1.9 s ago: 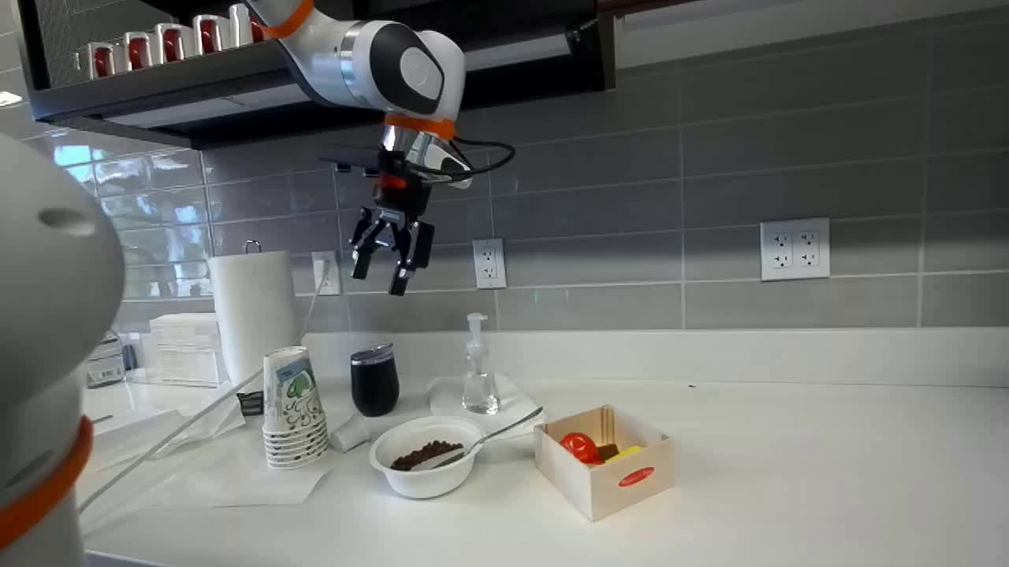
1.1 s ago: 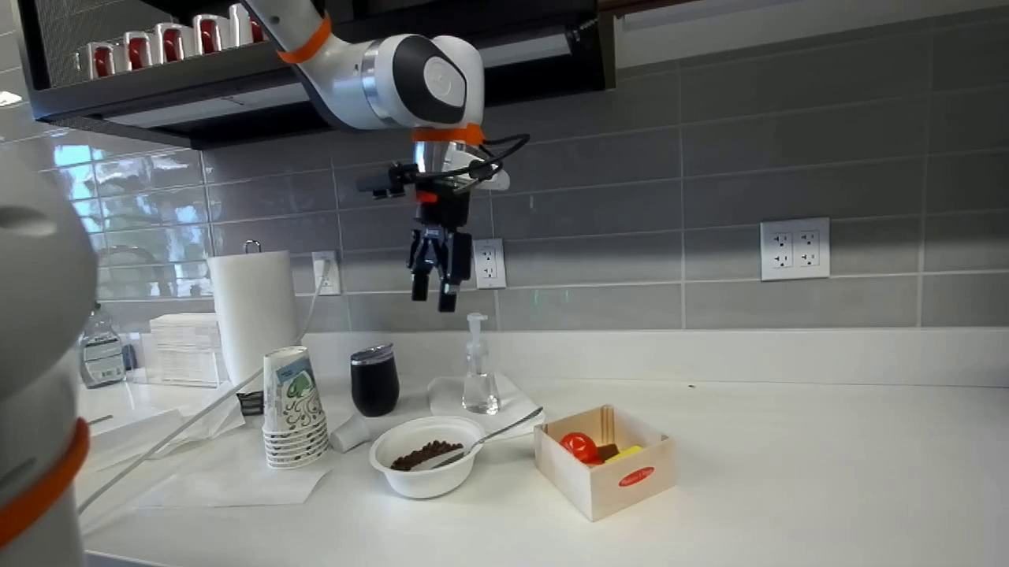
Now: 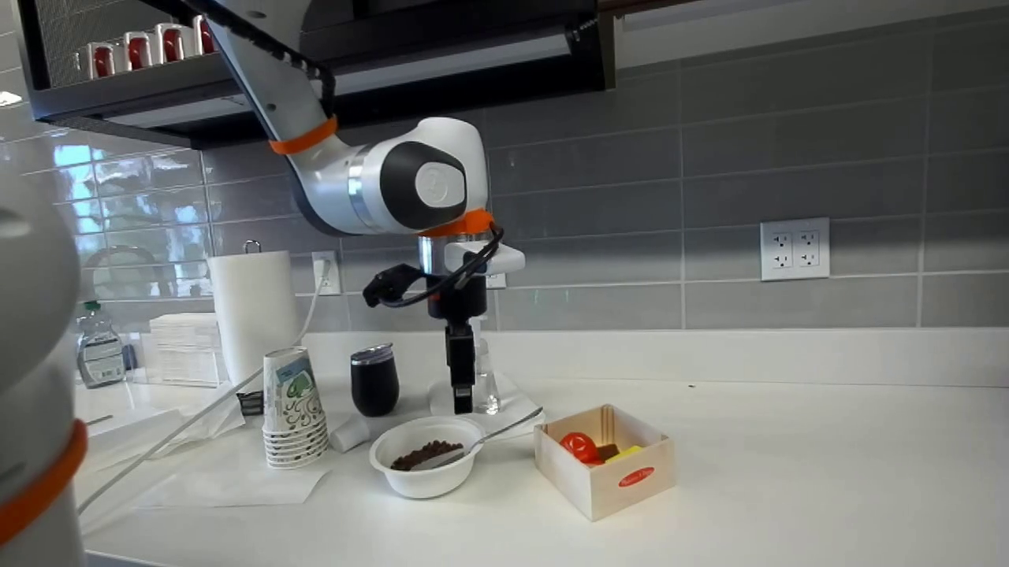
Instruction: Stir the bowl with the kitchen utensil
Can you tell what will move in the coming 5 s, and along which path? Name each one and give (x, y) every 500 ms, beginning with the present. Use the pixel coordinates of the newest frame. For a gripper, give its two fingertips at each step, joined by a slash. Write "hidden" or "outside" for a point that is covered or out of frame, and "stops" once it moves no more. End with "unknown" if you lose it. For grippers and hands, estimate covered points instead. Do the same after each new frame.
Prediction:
metal spatula: (465, 447) (465, 447) (465, 447) (465, 445) (463, 440) (456, 426) (449, 407) (444, 401) (450, 414) (463, 413) (472, 410)
gripper: (466, 411)/(460, 385) (475, 442)/(472, 411) (499, 450)/(494, 416) (515, 447)/(512, 426) (521, 432)/(521, 430) (522, 420)/(522, 419) (511, 387)/(510, 386) (506, 368)/(506, 368) (515, 381)/(515, 381) (528, 384)/(528, 384) (520, 371)/(520, 371)

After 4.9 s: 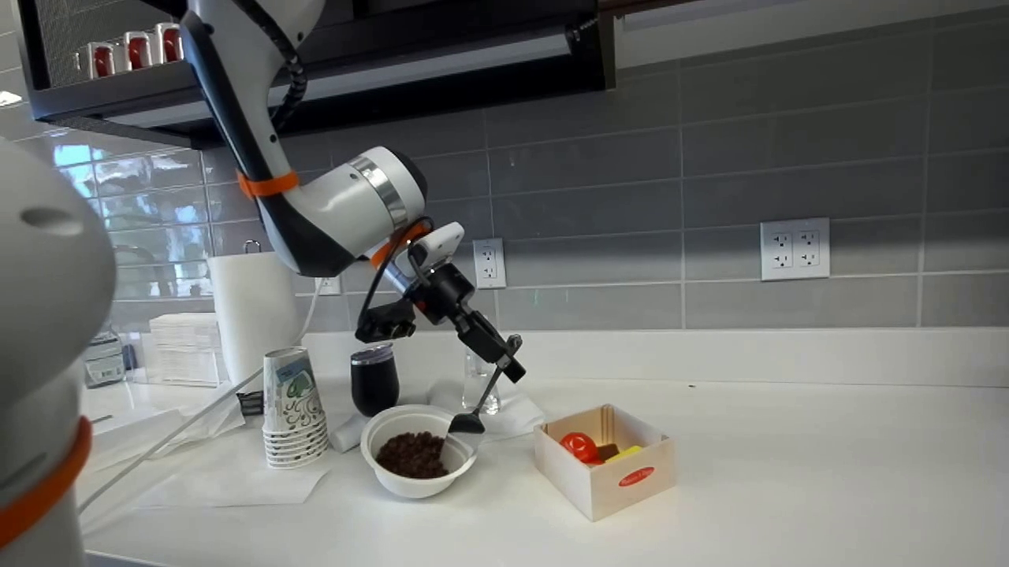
metal spatula: (473, 413) (470, 404) (467, 396) (460, 396) (453, 400) (449, 411) (451, 419) (460, 421) (468, 422) (469, 411) (452, 413)
white bowl of dark beans: (418, 452) (421, 450) (425, 448) (423, 447) (420, 448) (420, 456) (421, 464) stops
gripper: (522, 375)/(522, 375) (517, 362)/(517, 361) (511, 357)/(511, 356) (501, 361)/(501, 360) (498, 371)/(498, 370) (496, 384)/(496, 384) (504, 395)/(504, 395) (518, 391)/(519, 391) (516, 376)/(517, 376) (511, 365)/(511, 365) (500, 374)/(501, 374)

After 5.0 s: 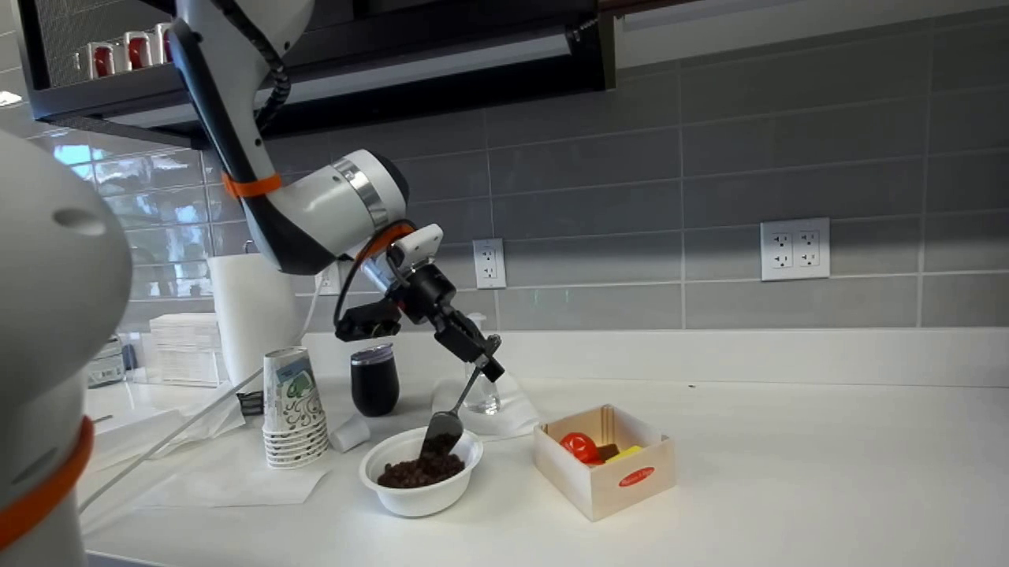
metal spatula: (452, 413) (439, 426) (456, 427) (476, 423) (473, 416) (470, 405) (470, 396) (470, 393) (464, 393) (456, 398) (451, 408)
white bowl of dark beans: (421, 471) (413, 475) (415, 480) (421, 483) (418, 474) (418, 451) (421, 437) (425, 436) (423, 435) (417, 439) (412, 447)
gripper: (500, 374)/(501, 374) (489, 390)/(489, 390) (509, 384)/(510, 384) (525, 373)/(525, 373) (516, 369)/(516, 369) (509, 366)/(509, 366) (509, 361)/(509, 360) (510, 354)/(510, 354) (502, 359)/(502, 359) (502, 370)/(502, 369) (494, 387)/(494, 386)

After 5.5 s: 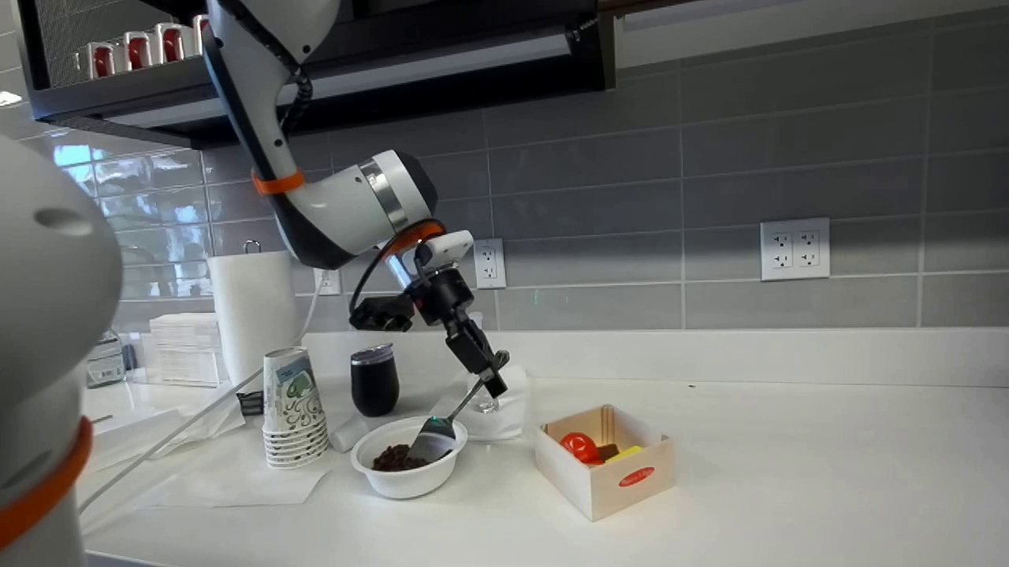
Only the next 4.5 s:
metal spatula: (448, 421) (466, 408) (475, 400) (464, 402) (452, 410) (458, 414) (463, 421) (457, 431) (454, 441) (450, 450)
gripper: (503, 391)/(503, 391) (521, 359)/(521, 359) (513, 350)/(513, 350) (506, 354)/(506, 354) (496, 376)/(496, 376) (510, 385)/(510, 385) (519, 404)/(519, 404) (505, 423)/(505, 423) (505, 431)/(507, 429) (500, 434)/(511, 424)

